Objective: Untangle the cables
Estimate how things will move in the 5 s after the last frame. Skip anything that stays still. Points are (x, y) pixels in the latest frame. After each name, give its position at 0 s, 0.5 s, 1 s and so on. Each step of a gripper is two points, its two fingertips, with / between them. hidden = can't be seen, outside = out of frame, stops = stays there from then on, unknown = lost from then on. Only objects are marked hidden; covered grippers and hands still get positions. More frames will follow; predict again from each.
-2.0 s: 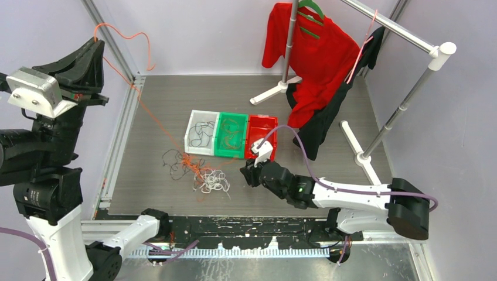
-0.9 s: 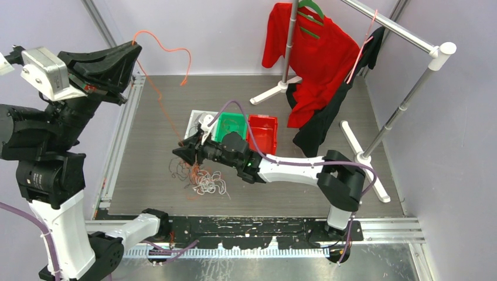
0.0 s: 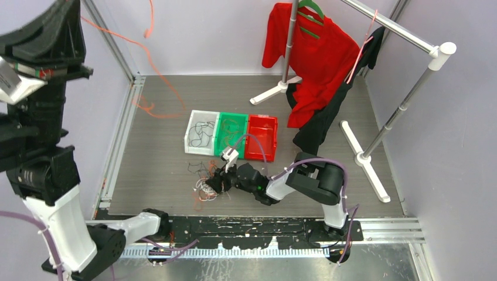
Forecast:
orange cable: (148, 66) (151, 93) (185, 92) (191, 88) (201, 90) (202, 88) (201, 83) (220, 87) (227, 104) (231, 113) (232, 121)
orange cable: (211, 172) (194, 166) stops
orange cable: (204, 186) (197, 179) stops
robot's left gripper: outside (130, 40)/(131, 41) (158, 47)/(159, 48) (177, 49)/(178, 49) (187, 54)/(187, 54) (182, 33)/(182, 33) (191, 35)/(192, 35) (205, 43)/(205, 43) (227, 65)/(228, 65) (232, 73)/(232, 73) (232, 99)/(232, 99)
robot's right gripper: (205, 181)/(213, 174) (203, 167)/(214, 154) (212, 149)/(223, 142) (214, 146)/(225, 139) (225, 148)/(237, 142) (228, 148)/(240, 143) (238, 140)/(250, 137) (251, 141)/(264, 140) (261, 137)/(275, 137) (264, 138)/(277, 138) (268, 138)/(282, 139)

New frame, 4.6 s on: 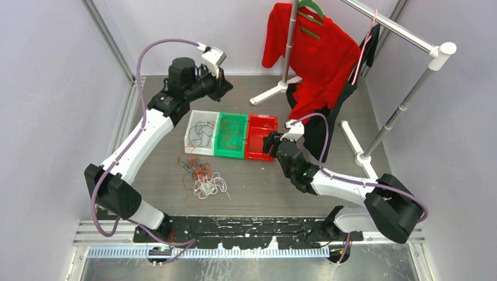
orange cable: (232, 115) (232, 123) (231, 130) stops
robot's left gripper: (232, 85)/(232, 85) (231, 102)/(231, 102) (226, 114)/(227, 115) (234, 130)/(236, 134) (229, 122)/(239, 135) (214, 108)/(225, 120) (182, 134)/(186, 136) (186, 131)/(187, 132) (176, 126)/(181, 128) (179, 137)/(183, 139) (185, 132)/(188, 134)
robot's right gripper: (265, 137)/(278, 138) (269, 137)/(282, 139) (269, 138)/(282, 140) (268, 140)/(281, 141) (257, 135)/(270, 136) (251, 128)/(264, 129) (239, 117)/(248, 117) (235, 122)/(235, 122) (230, 128)/(230, 128) (228, 130)/(236, 128) (234, 123)/(245, 121)

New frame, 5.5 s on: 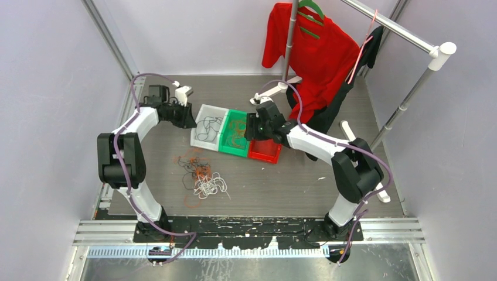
orange cable: (196, 167) (196, 167) (196, 167) (196, 167) (192, 156) (195, 146) (196, 131) (194, 113) (191, 89) (198, 82) (222, 111)
orange cable: (199, 178) (199, 178) (199, 178) (199, 178) (197, 175) (199, 169) (201, 167) (201, 165) stops
black cable: (193, 172) (193, 172) (193, 172) (193, 172) (191, 168) (194, 164) (196, 163) stops
robot's left gripper: (195, 124)/(197, 125) (185, 119)/(196, 125) (194, 150)/(200, 155) (195, 150)/(199, 153) (192, 138)/(193, 138) (190, 123)/(190, 123) (193, 119)/(194, 120) (191, 100)/(191, 100) (181, 63)/(182, 63) (172, 46)/(172, 47) (211, 97)/(212, 97)
robot's right gripper: (246, 136)/(257, 135) (239, 141)/(252, 138) (253, 150)/(263, 147) (258, 157)/(266, 155) (249, 149)/(259, 147) (210, 146)/(223, 134) (190, 146)/(200, 135) (191, 150)/(198, 143) (197, 165)/(206, 157) (205, 173)/(216, 163) (240, 133)/(255, 130)

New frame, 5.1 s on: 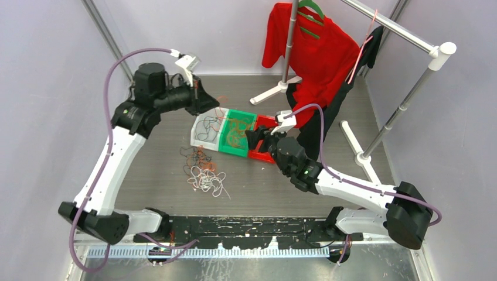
orange cable: (228, 118) (237, 124) (240, 129) stops
robot's left gripper: (218, 102)/(218, 102) (232, 106)/(232, 106) (240, 113)/(241, 113) (238, 114)/(239, 115) (232, 117)/(239, 123) (227, 108)/(241, 120) (195, 131)/(207, 142) (189, 163)/(195, 168) (187, 155)/(194, 160) (186, 157)/(194, 163) (191, 153)/(191, 153)
robot's right gripper: (246, 131)/(262, 129) (266, 131)/(283, 131) (271, 133)/(287, 134) (272, 134)/(288, 135) (273, 135)/(289, 136) (272, 135)/(289, 135) (268, 137)/(285, 137) (266, 139)/(281, 138) (266, 141)/(279, 140) stops

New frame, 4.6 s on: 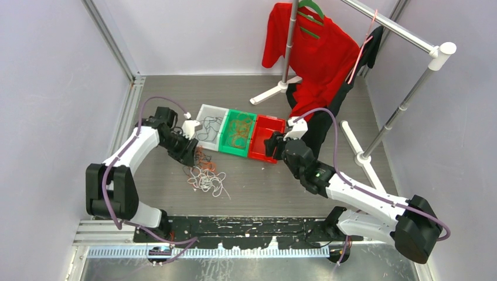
orange cable: (204, 163) (204, 158) (203, 149) (197, 146) (192, 140) (189, 129) (157, 102) (112, 77) (125, 72) (129, 76) (170, 128)
black cable: (194, 160) (195, 158) (199, 161) (196, 165) (195, 169) (196, 172) (191, 174) (188, 178) (181, 179) (179, 179) (190, 168)
robot's left gripper: (187, 160)/(193, 165) (191, 143)/(191, 143) (188, 132)/(188, 132) (184, 122)/(184, 123) (182, 114)/(183, 114) (174, 94)/(174, 95) (130, 45)/(131, 46) outside outside (84, 3)/(86, 4) (162, 98)/(165, 99)
robot's right gripper: (265, 140)/(278, 140) (261, 138)/(274, 137) (216, 140)/(233, 129) (200, 142)/(215, 130) (188, 153)/(202, 140) (186, 154)/(195, 147) (199, 176)/(209, 168) (202, 179)/(213, 170) (189, 167)/(206, 151) (178, 166)/(189, 152) (189, 140)/(189, 140)

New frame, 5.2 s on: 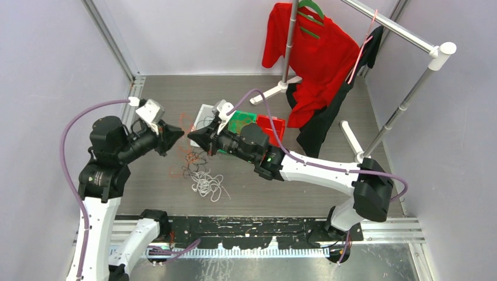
orange cable: (187, 149) (190, 154) (194, 159) (195, 162) (193, 162) (189, 158) (187, 154) (177, 140) (172, 115) (174, 90) (182, 71)
black cable: (195, 164) (198, 165) (197, 168) (196, 170) (195, 170) (195, 171) (195, 169) (204, 175) (209, 180) (210, 181) (214, 177)
robot's left gripper: (182, 129)/(184, 130) (189, 147)/(194, 156) (179, 136)/(187, 145) (192, 149)/(196, 159) (189, 145)/(189, 146) (188, 141)/(189, 142) (188, 138)/(188, 139) (179, 116)/(179, 117) (161, 89)/(161, 89) (155, 34)/(156, 35) (175, 30)/(175, 31)
robot's right gripper: (189, 134)/(189, 134) (188, 140)/(188, 140) (187, 144)/(187, 144) (186, 147)/(186, 147) (187, 147)/(187, 147) (195, 156)/(201, 144) (179, 152)/(183, 144) (195, 167)/(198, 163) (202, 176)/(208, 170) (201, 172)/(208, 163) (212, 144)/(221, 138)

